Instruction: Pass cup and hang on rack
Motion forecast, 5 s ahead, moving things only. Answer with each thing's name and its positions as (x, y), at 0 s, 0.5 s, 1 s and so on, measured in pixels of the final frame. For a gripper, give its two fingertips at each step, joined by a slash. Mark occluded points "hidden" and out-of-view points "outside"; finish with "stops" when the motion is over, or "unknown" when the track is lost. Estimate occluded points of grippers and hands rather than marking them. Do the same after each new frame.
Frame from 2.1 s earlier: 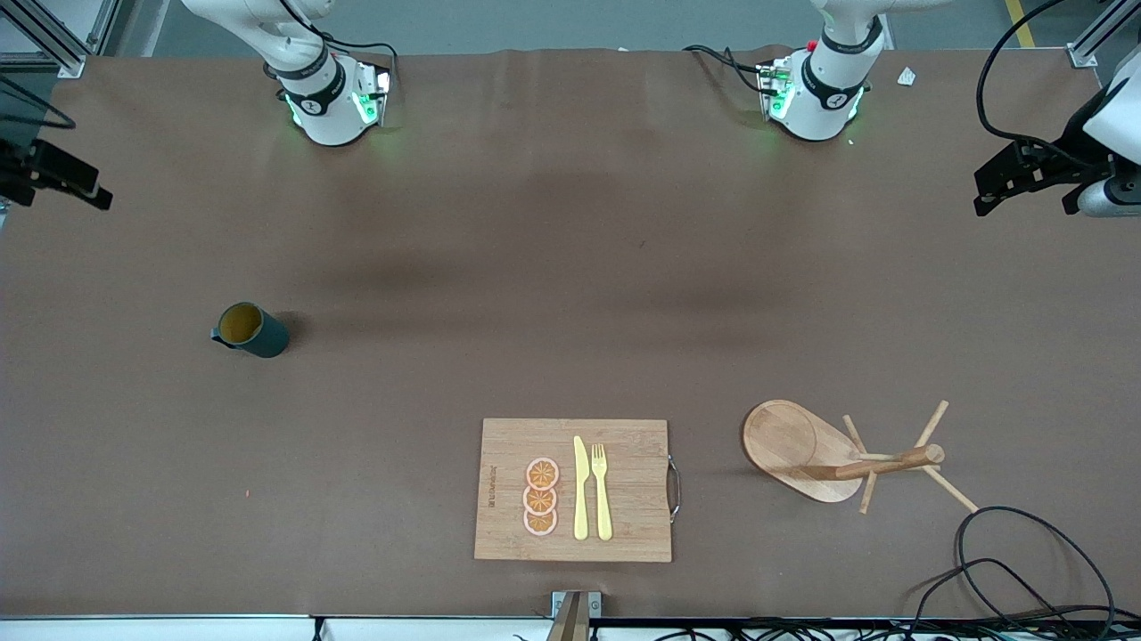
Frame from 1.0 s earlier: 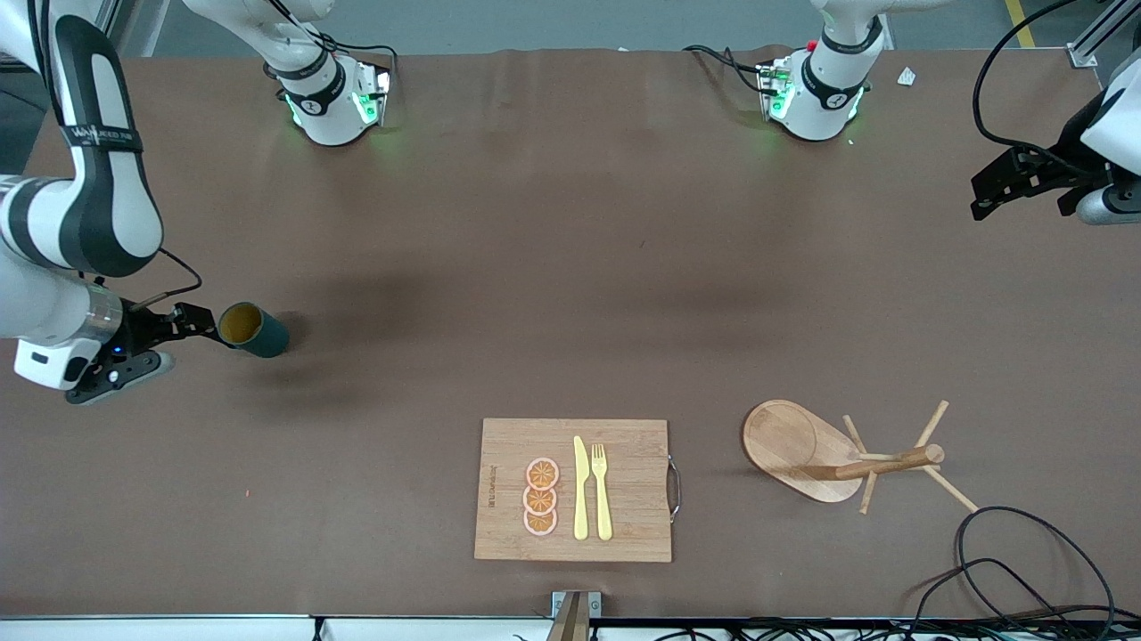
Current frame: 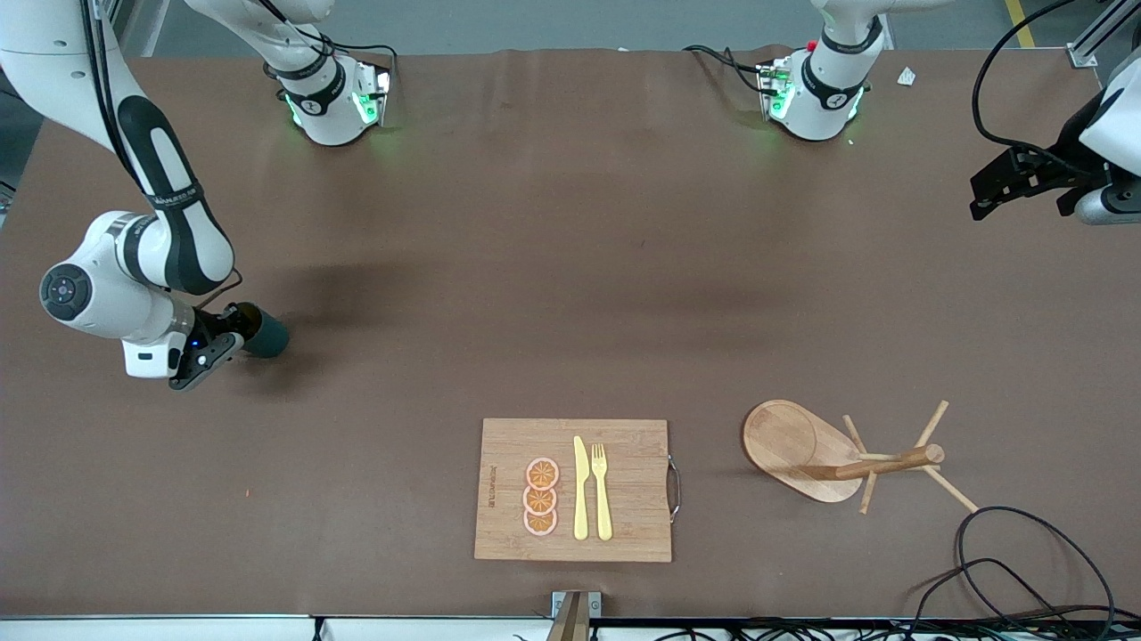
dark teal cup: (253, 331) (334, 309) (414, 288) (497, 269) (553, 274) (570, 286) stops
robot's left gripper: (976, 214)/(1056, 210) (977, 214)/(1057, 209) (980, 214)/(1059, 209) (982, 213)/(1061, 209) (982, 213)/(1062, 208) (982, 213)/(1062, 208) (981, 214)/(1061, 209) (940, 230)/(1015, 230) (790, 243)/(858, 237) (632, 247)/(690, 227) (535, 262)/(580, 233)
robot's right gripper: (225, 355)/(248, 335) (250, 337)/(252, 336) (365, 305)/(367, 305) (488, 267)/(490, 266) (539, 282)/(541, 281) (550, 291)/(558, 291) (524, 293)/(567, 295) (378, 297)/(435, 295) (173, 299)/(235, 304) (64, 270)/(132, 274) (75, 267)/(141, 269)

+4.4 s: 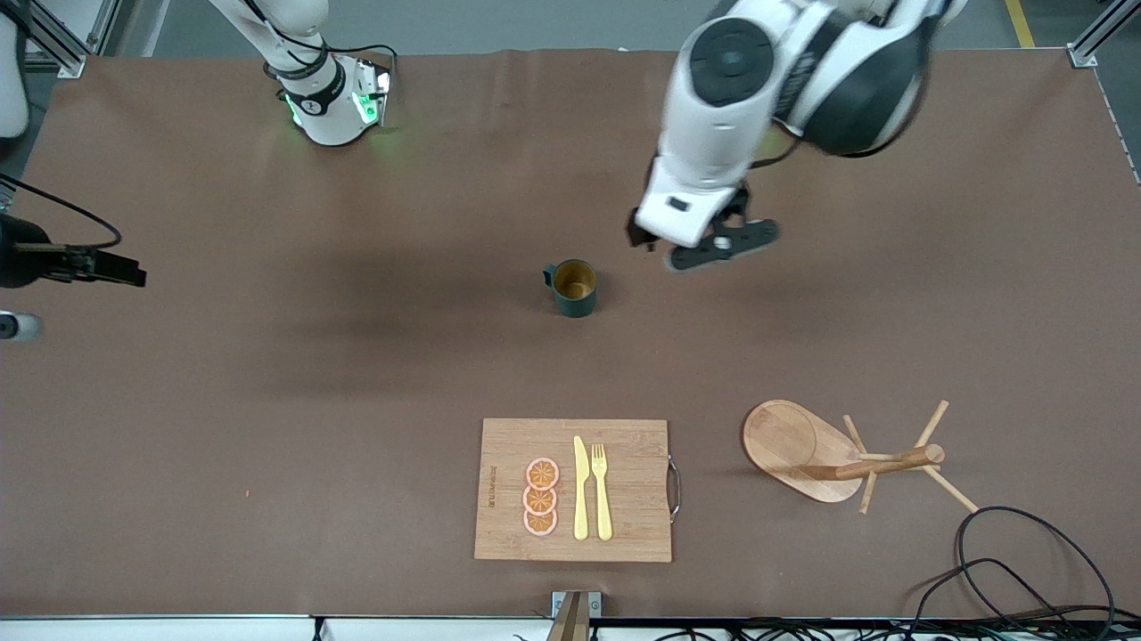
dark teal cup: (570, 287) (570, 287) (570, 287) (570, 287) (570, 287) (570, 287) (570, 287) (579, 293) (629, 318) (680, 344) (732, 371)
robot's left gripper: (649, 245)/(708, 226) (542, 261)/(588, 233) (512, 267)/(547, 235) (519, 285)/(549, 254) (527, 294)/(556, 263) (542, 289)/(566, 262) (547, 287)/(560, 272) (547, 285)/(554, 278) (552, 302)/(560, 293) (616, 318)/(623, 307) (690, 358)/(694, 344)
robot's right gripper: (71, 274)/(139, 278) (74, 267)/(140, 269) (101, 267)/(168, 268) (82, 233)/(149, 239) (78, 201)/(146, 206) (68, 184)/(138, 189) (30, 166)/(99, 172) (17, 176)/(90, 181) (22, 177)/(96, 181) (47, 176)/(119, 179) (41, 181)/(114, 184)

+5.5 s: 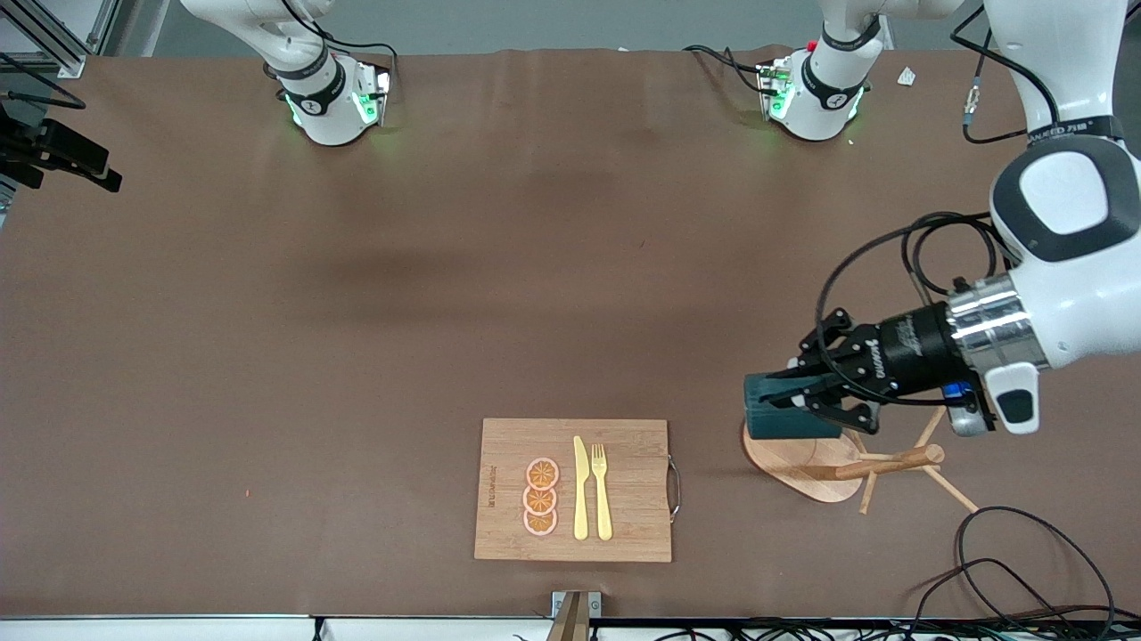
dark teal cup: (792, 406) (794, 442) (803, 454) (811, 455) (822, 448) (834, 440) (847, 442) (852, 443) (859, 447) (860, 448) (854, 459)
robot's left gripper: (773, 401)/(770, 385) (790, 439)/(786, 423) (801, 457)/(797, 441) (807, 462)/(804, 446) (820, 453)/(817, 438) (836, 442)/(833, 427) (847, 444)/(844, 429) (853, 446)/(850, 431) (860, 448)/(857, 434) (861, 449)/(858, 435) (870, 465)/(859, 419)

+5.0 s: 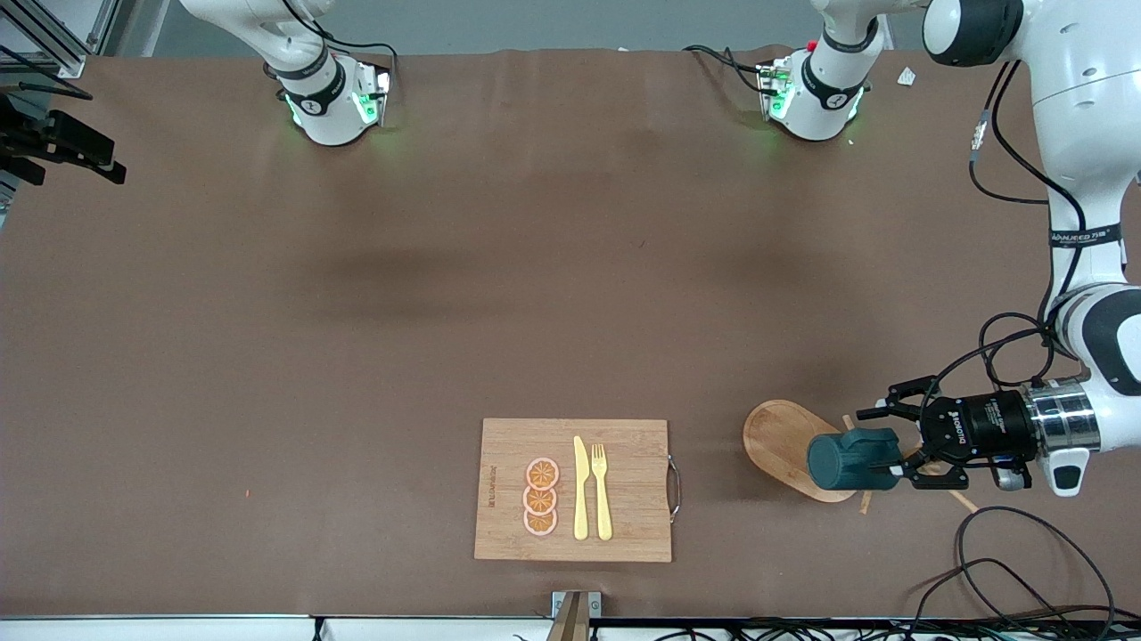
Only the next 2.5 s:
robot's left gripper: (869, 465)/(859, 420) (889, 471)/(872, 405) (876, 424)/(885, 370) (913, 355)/(978, 335) (974, 288)/(1050, 284) (954, 215)/(1029, 213)

